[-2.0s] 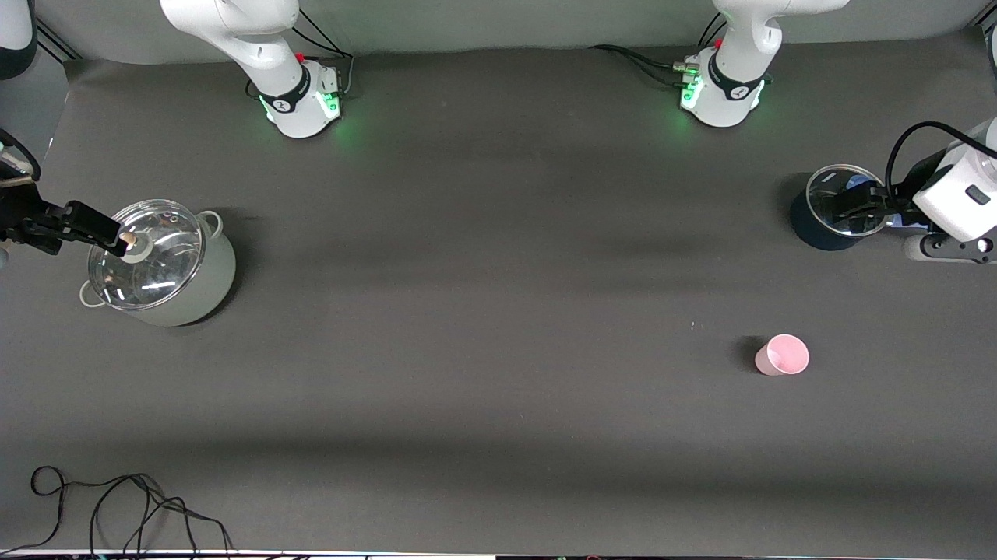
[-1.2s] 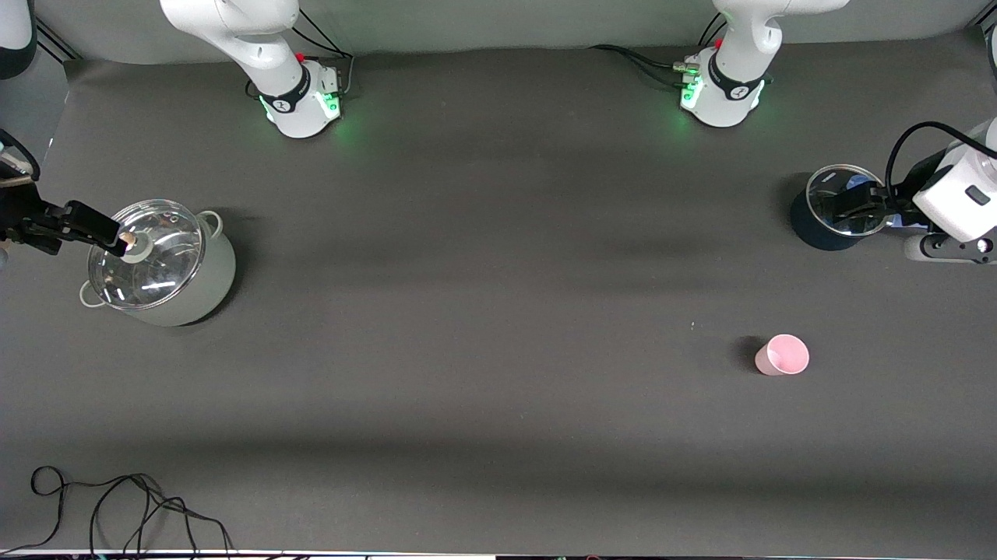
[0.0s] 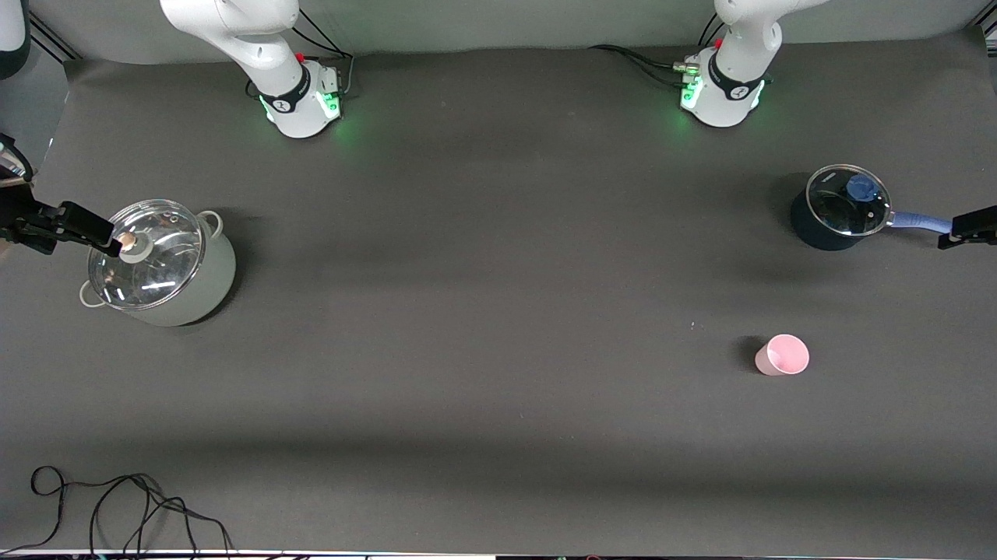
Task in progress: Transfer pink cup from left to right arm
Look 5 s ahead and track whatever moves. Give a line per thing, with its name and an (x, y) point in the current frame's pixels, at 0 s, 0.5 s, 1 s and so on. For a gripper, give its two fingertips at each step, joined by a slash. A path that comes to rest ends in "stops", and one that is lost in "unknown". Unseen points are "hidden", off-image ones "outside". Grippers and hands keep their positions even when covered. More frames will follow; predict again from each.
pink cup: (782, 355) (782, 355) (782, 355) (782, 355) (782, 355) (782, 355) (782, 355) (779, 355) (777, 352) (772, 365) (735, 367)
robot's left gripper: (942, 244)/outside (940, 275)/(980, 313) (896, 307)/(919, 351) (861, 305)/(877, 349) (831, 307)/(849, 348) (793, 322)/(813, 361) (767, 332)/(788, 370) (759, 338)/(779, 376) (754, 346)/(769, 374) (752, 352)/(766, 380) (715, 359)/(730, 392)

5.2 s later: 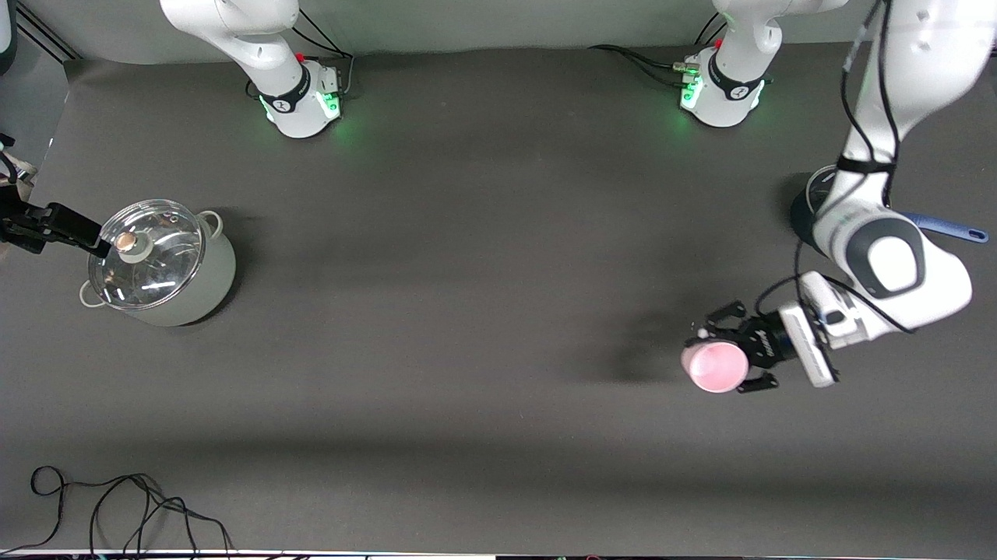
pink cup: (715, 366) (618, 321) (537, 266) (488, 219) (466, 202) stops
robot's left gripper: (689, 349)/(704, 383) (593, 301)/(610, 337) (515, 255)/(530, 291) (475, 212)/(488, 249) (459, 199)/(471, 235) stops
robot's right gripper: (45, 248)/(105, 252) (46, 248)/(106, 252) (22, 227)/(82, 232) (1, 208)/(60, 209) (69, 201)/(117, 211) (126, 159)/(167, 181) (281, 132)/(311, 169) (383, 151)/(407, 193) (424, 159)/(458, 197) (432, 161)/(466, 199) (449, 185)/(459, 195)

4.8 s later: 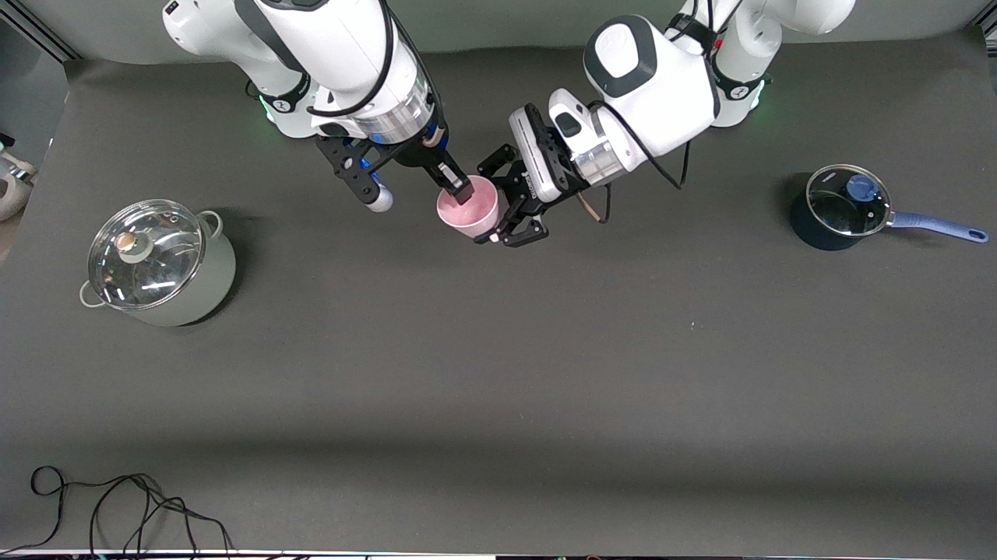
pink cup: (469, 205) (464, 203) (454, 209) (384, 218) (238, 222) (174, 242) (199, 266) (237, 281) (265, 294) (277, 302) (283, 305)
robot's left gripper: (462, 203)/(474, 240) (459, 201)/(472, 238) (467, 200)/(485, 250) (502, 234)/(524, 285) (597, 232)/(610, 284) (699, 213)/(723, 258) (786, 214)/(833, 244) (820, 228)/(879, 232) (837, 238)/(901, 239) (828, 234)/(891, 235) (832, 229)/(896, 230)
robot's right gripper: (445, 178)/(463, 199) (452, 190)/(453, 192) (446, 194)/(447, 195) (374, 219)/(376, 220) (209, 222)/(211, 222) (138, 239)/(140, 239) (180, 275)/(182, 275) (226, 289)/(228, 289) (250, 294)/(252, 294) (262, 302)/(264, 303) (261, 307)/(273, 308)

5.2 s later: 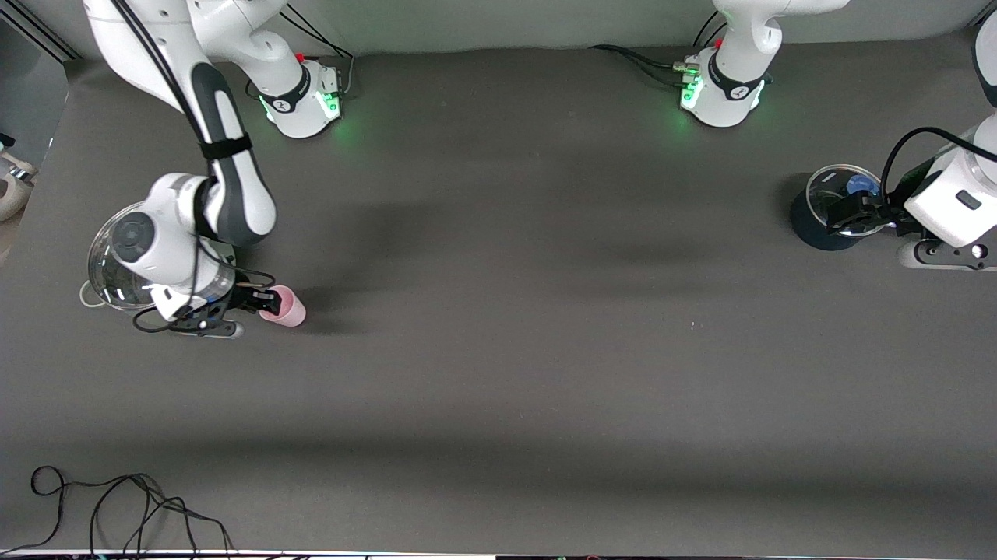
robot's right gripper: (253, 309)/(274, 310) (143, 291)/(190, 292) (45, 238)/(102, 239) (42, 240)/(99, 243) (40, 240)/(97, 244) (22, 243)/(75, 247) (23, 232)/(78, 231) (69, 231)/(127, 229) (82, 243)/(142, 244) (89, 251)/(149, 252) (95, 254)/(154, 254)

